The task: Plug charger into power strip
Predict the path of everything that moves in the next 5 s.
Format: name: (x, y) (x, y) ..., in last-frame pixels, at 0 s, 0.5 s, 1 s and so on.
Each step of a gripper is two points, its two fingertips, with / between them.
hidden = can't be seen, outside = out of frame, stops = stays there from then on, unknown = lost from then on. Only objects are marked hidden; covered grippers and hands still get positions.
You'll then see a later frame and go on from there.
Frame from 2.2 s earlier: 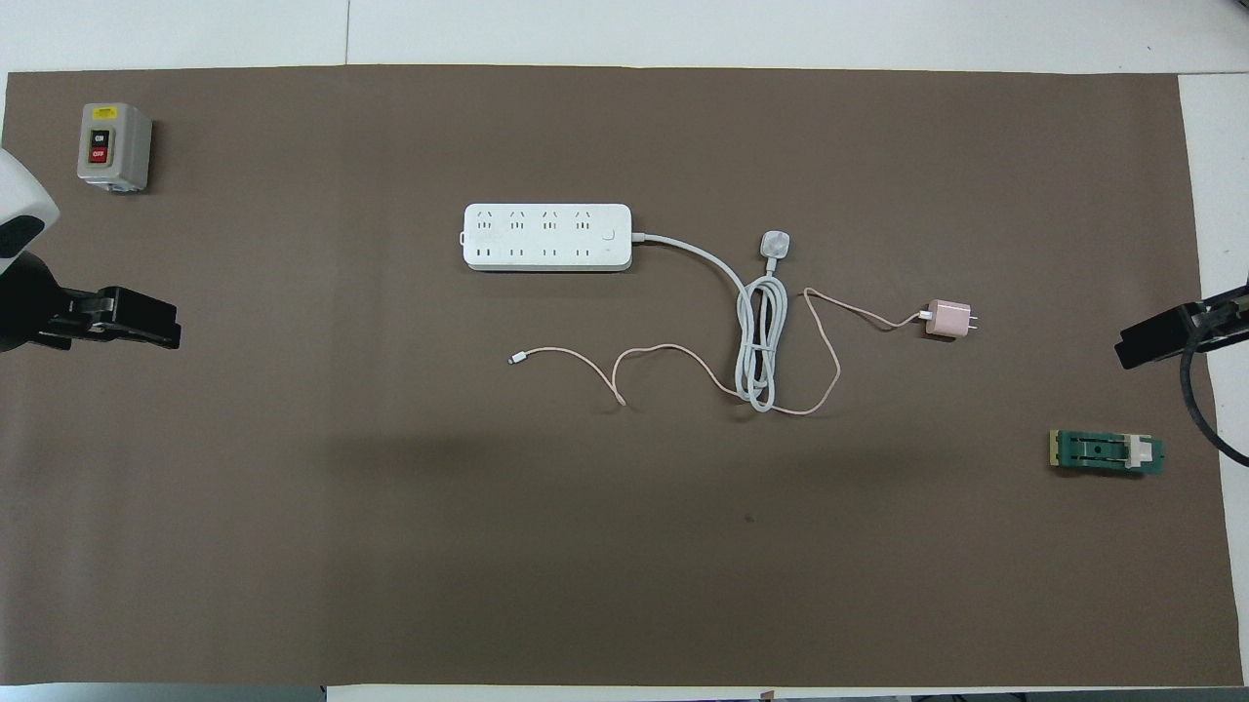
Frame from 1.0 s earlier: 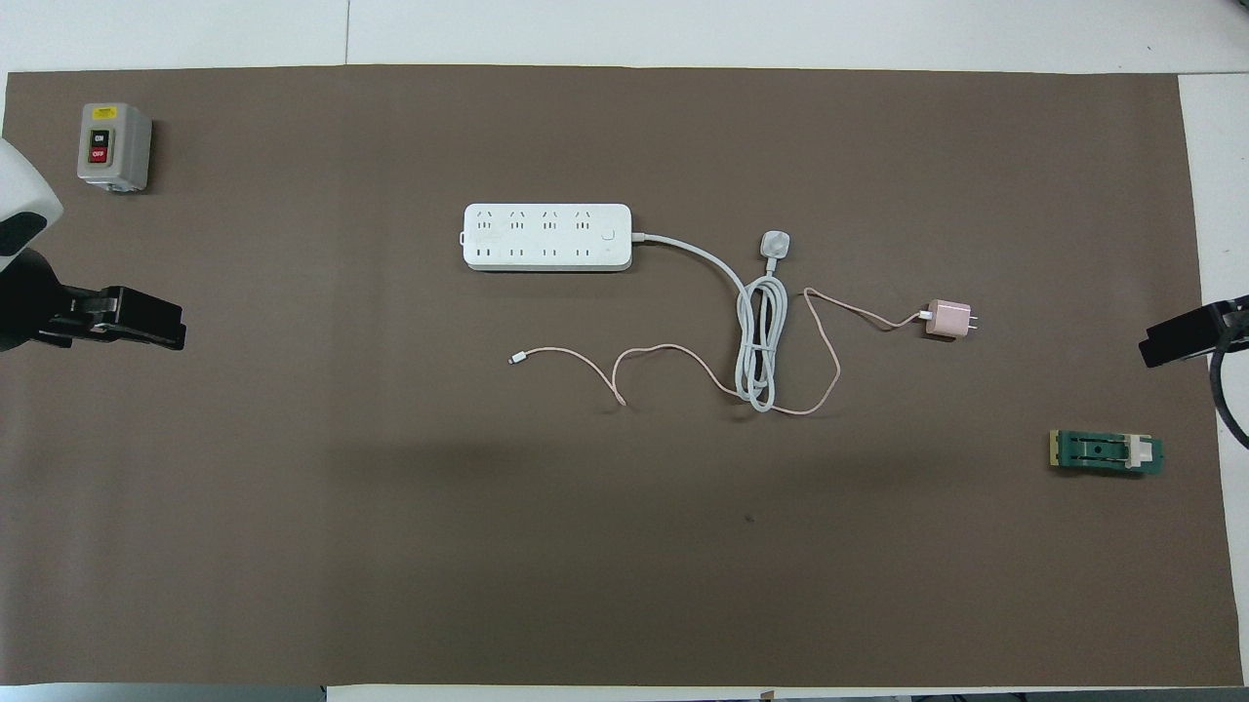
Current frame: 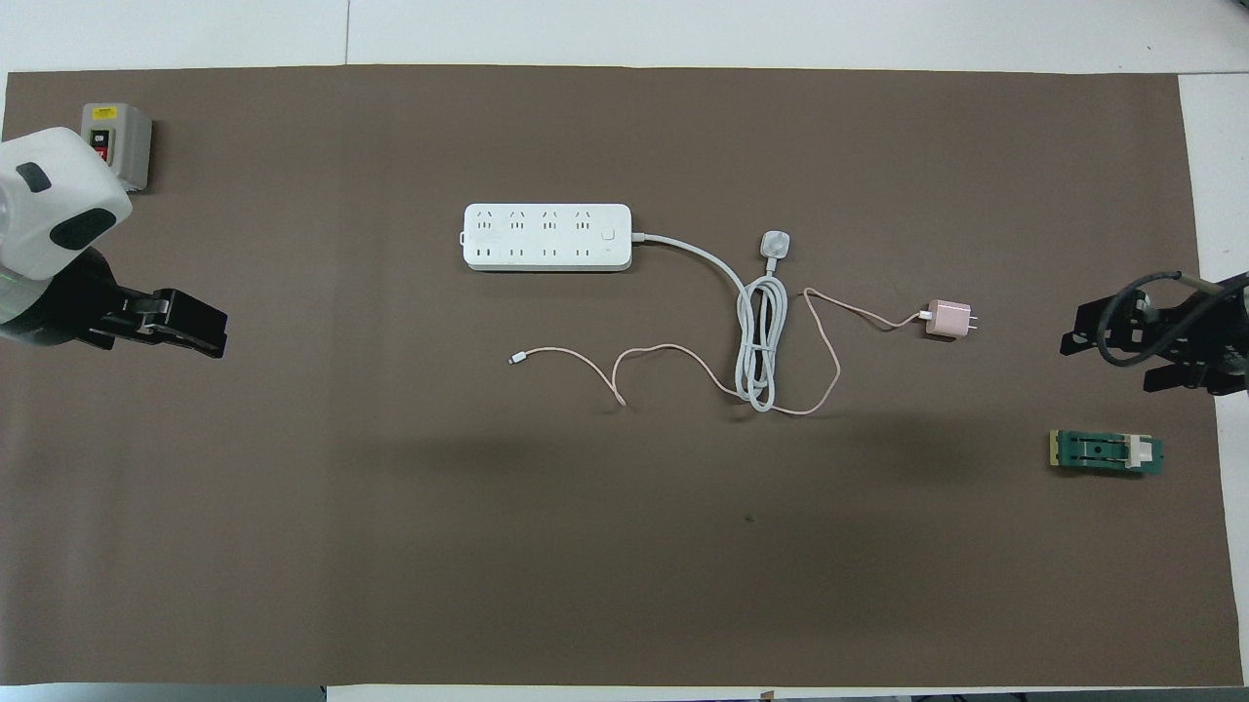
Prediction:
pink charger with cable: (948, 318) (948, 318) (948, 318) (948, 318) (948, 318) (948, 318) (948, 315) (943, 314) (902, 300) (845, 280) (744, 285)
robot's left gripper: (214, 345)/(110, 338) (207, 331)/(98, 322) (313, 383)/(227, 375) (371, 373)/(315, 379) (379, 372)/(363, 397) (391, 332)/(409, 363) (421, 331)/(446, 354) (421, 322)/(446, 345) (439, 288)/(464, 316) (506, 271)/(522, 298) (506, 271)/(521, 297)
robot's right gripper: (1147, 379)/(1067, 344) (1034, 364)/(997, 298) (986, 346)/(974, 277) (968, 345)/(964, 277) (957, 350)/(953, 282) (955, 347)/(952, 281) (940, 334)/(940, 296) (940, 333)/(939, 297) (913, 316)/(911, 277) (838, 303)/(834, 259) (751, 310)/(746, 266)

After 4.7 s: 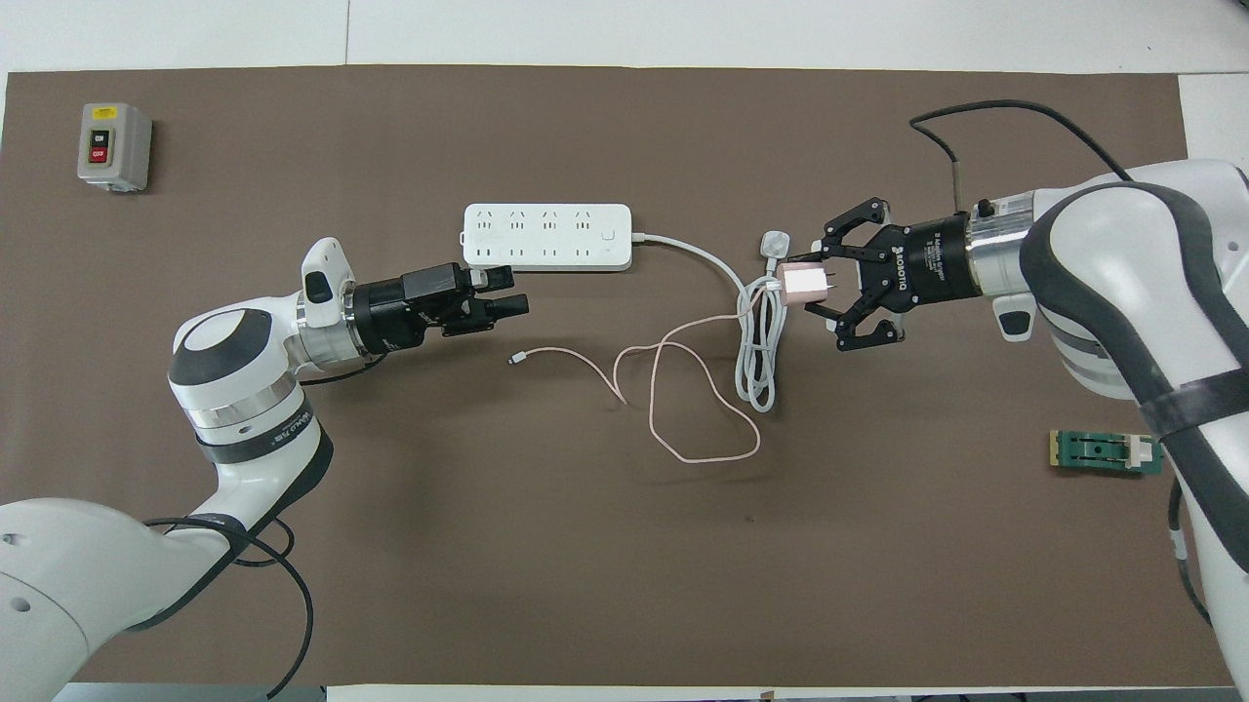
pink charger with cable: (804, 283) (691, 286) (604, 272) (547, 268) (522, 269) (515, 275) (511, 279) (511, 279) (511, 277) (505, 282) (466, 279)
robot's left gripper: (509, 272)/(524, 298) (507, 271)/(521, 297) (507, 272)/(521, 296) (505, 272)/(520, 296) (506, 276)/(521, 299) (501, 273)/(516, 296) (494, 266)/(509, 288) (490, 257)/(506, 279) (496, 259)/(509, 277) (506, 264)/(511, 271) (462, 270)/(463, 278)
robot's right gripper: (800, 308)/(795, 264) (688, 313)/(683, 268) (603, 297)/(599, 254) (539, 294)/(537, 251) (521, 295)/(520, 251) (513, 302)/(511, 259) (514, 302)/(511, 259) (514, 302)/(512, 259) (516, 300)/(513, 257) (515, 301)/(512, 258) (522, 313)/(520, 236)

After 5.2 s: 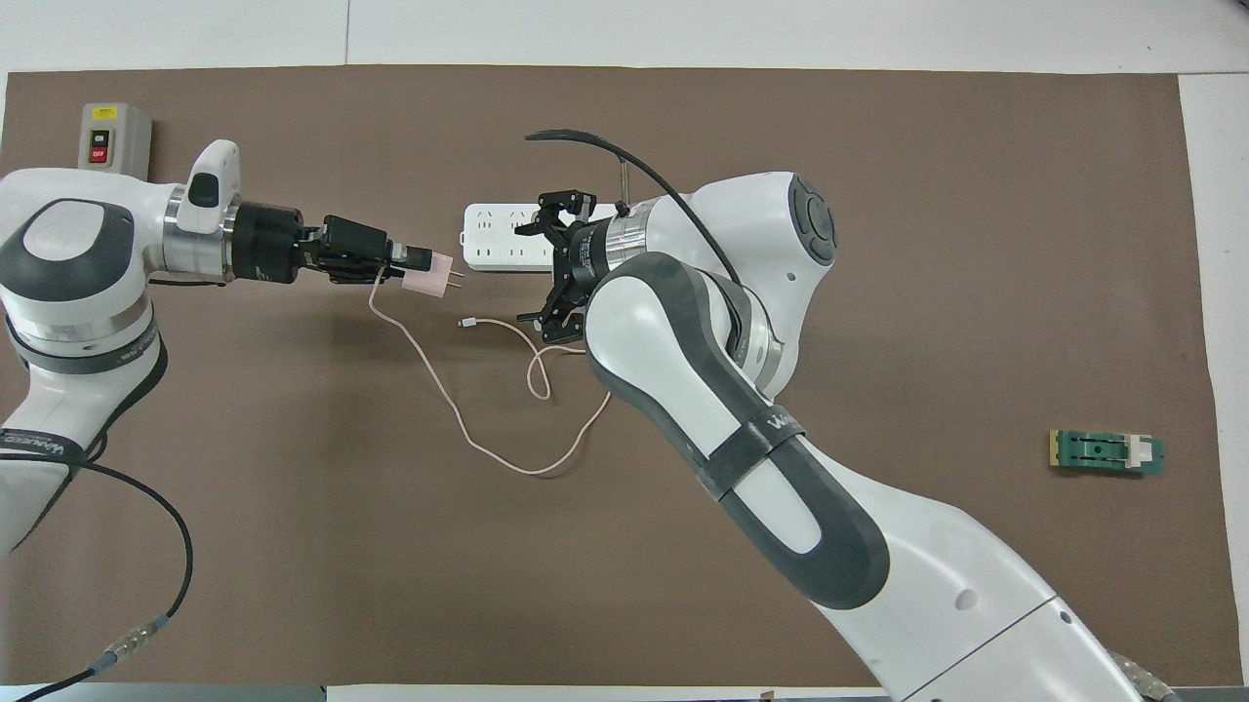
pink charger with cable: (427, 273) (343, 267) (256, 263) (188, 256) (193, 243) (266, 230) (375, 226) (449, 212) (473, 222) (477, 231) (480, 243)
robot's left gripper: (426, 258)/(424, 267) (294, 250)/(282, 258) (220, 251)/(201, 255) (208, 246)/(185, 254) (172, 218)/(144, 226) (271, 210)/(246, 230) (370, 209)/(357, 234) (442, 202)/(441, 226) (456, 206)/(457, 230) (465, 218)/(466, 241) (470, 229)/(471, 252)
robot's right gripper: (526, 312)/(524, 233) (608, 274)/(607, 196) (714, 275)/(702, 195) (840, 293)/(804, 216) (952, 307)/(891, 245) (1058, 295)/(976, 265) (1157, 278)/(1059, 277) (1233, 294)/(1123, 305) (1239, 300)/(1127, 314) (1242, 309)/(1131, 320) (1215, 310)/(1106, 316)

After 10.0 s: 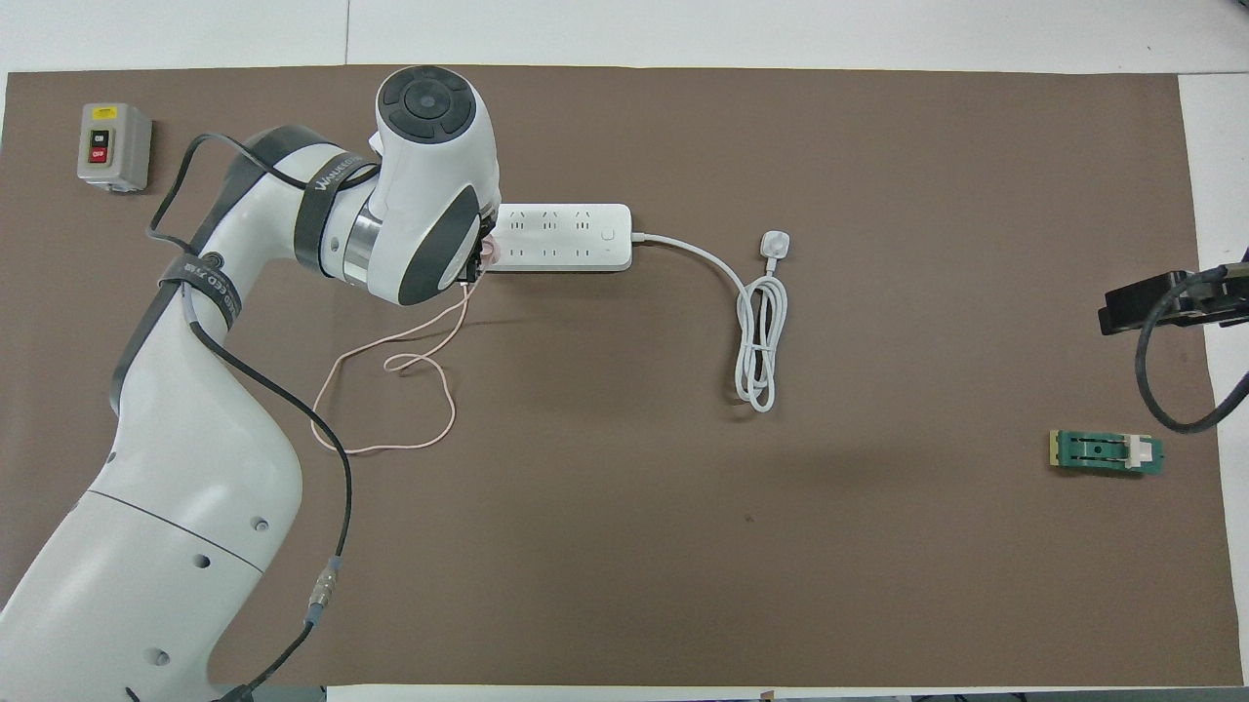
robot's left gripper: (473, 232)/(472, 258) (431, 173)/(430, 245) (315, 154)/(281, 229) (122, 176)/(43, 234) (91, 191)/(3, 243) (75, 210)/outside (155, 243)/(56, 265) (173, 298)/(71, 315) (169, 313)/(65, 332) (174, 319)/(71, 324) (177, 333)/(75, 338)

